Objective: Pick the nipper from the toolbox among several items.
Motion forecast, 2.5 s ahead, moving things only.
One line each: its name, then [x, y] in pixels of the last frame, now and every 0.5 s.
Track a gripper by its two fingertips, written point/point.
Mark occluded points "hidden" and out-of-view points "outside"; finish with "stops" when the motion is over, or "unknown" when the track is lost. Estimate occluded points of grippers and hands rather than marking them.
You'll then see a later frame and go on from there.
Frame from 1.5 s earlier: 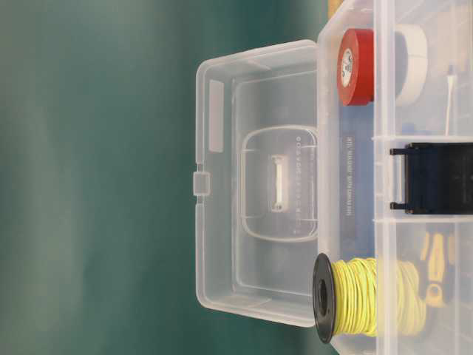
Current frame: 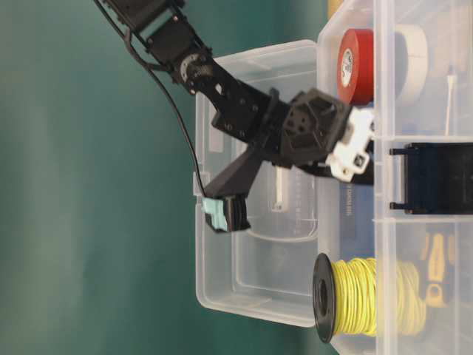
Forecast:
blue-handled nipper: [420, 186] [420, 186] [285, 173] hidden hidden hidden
black robot gripper: [427, 176]/[406, 182] [423, 179]/[412, 183] [283, 161]/[277, 171] outside outside outside

